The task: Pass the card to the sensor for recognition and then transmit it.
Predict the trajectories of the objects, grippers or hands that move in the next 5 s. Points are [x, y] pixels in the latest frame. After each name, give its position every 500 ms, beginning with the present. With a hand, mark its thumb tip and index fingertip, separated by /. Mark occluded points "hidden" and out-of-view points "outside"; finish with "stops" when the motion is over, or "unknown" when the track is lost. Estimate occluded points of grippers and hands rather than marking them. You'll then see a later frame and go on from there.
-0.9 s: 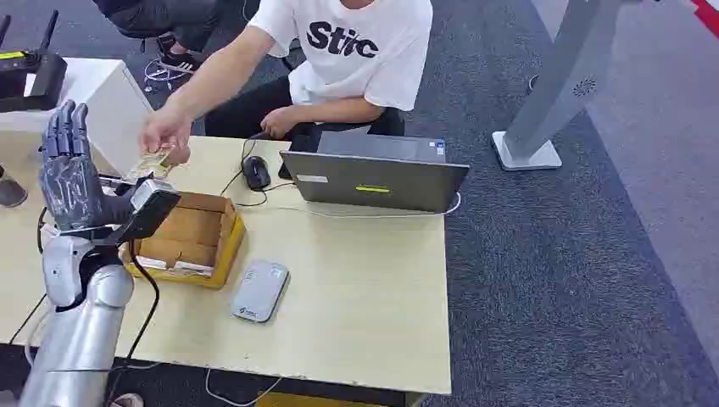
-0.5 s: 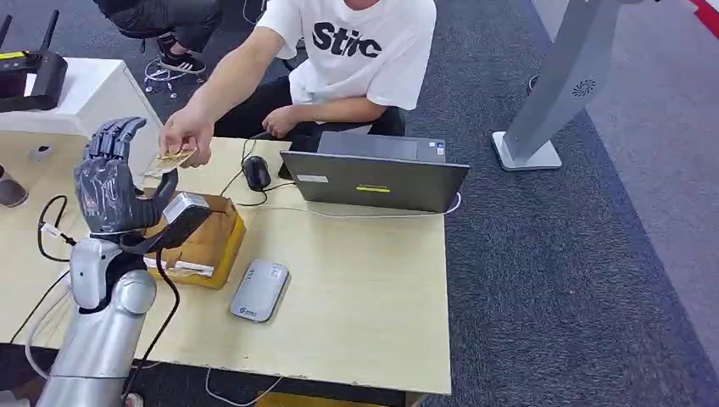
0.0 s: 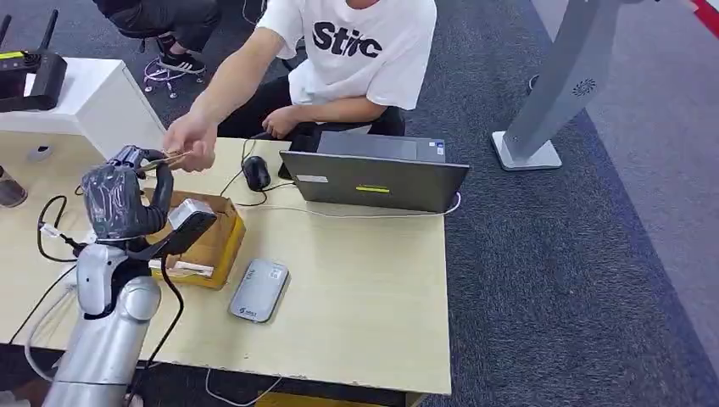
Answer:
gold card: [162, 162] [228, 211] [246, 254] [253, 273] [251, 277] [250, 280] [231, 241] [168, 149] [156, 139] [160, 153] [164, 166]
robot hand: [164, 166]/[161, 155] [230, 217]/[229, 205] [244, 257]/[244, 246] [250, 278]/[252, 266] [249, 282]/[251, 271] [248, 286]/[250, 275] [229, 245]/[230, 234] [164, 154]/[164, 142] [140, 176]/[133, 146] [129, 229]/[114, 176] [118, 282]/[94, 207]
human hand on the left: [172, 155]/[178, 164] [366, 85]/[365, 99] [383, 105]/[383, 115] [379, 108]/[379, 120] [379, 108]/[379, 121] [380, 109]/[379, 121] [346, 74]/[348, 85] [192, 109]/[195, 141] [157, 130]/[160, 160] [159, 142]/[163, 162] [161, 154]/[165, 165]
background person's hand: outside [202, 15]/[202, 25] [189, 37]/[185, 47] [193, 35]/[192, 45] [194, 35]/[193, 45] [195, 36]/[194, 46] [195, 36]/[193, 46] [192, 37]/[190, 47] [194, 35]/[192, 45] [197, 33]/[195, 41] [200, 30]/[199, 38]

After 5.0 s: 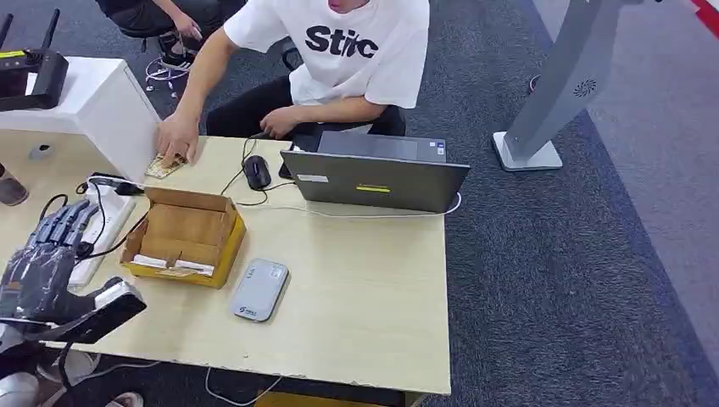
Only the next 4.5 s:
white card sleeve: [193, 268] [193, 268] [193, 268] [192, 268] [191, 270] [181, 268] [145, 235] [112, 194] [120, 150] [157, 128]
robot hand: [118, 282]/[94, 207] [137, 280]/[126, 207] [154, 278]/[154, 210] [166, 281]/[168, 219] [172, 282]/[176, 244] [169, 271]/[172, 261] [141, 239]/[144, 227] [108, 201]/[110, 188] [93, 182]/[75, 147] [107, 196]/[60, 129]
human hand on the left: [161, 154]/[165, 165] [155, 158]/[161, 172] [157, 165]/[162, 180] [190, 185]/[181, 196] [202, 194]/[188, 203] [197, 193]/[183, 202] [178, 184]/[166, 198] [139, 176]/[127, 180] [120, 148]/[109, 143] [152, 114]/[145, 120]

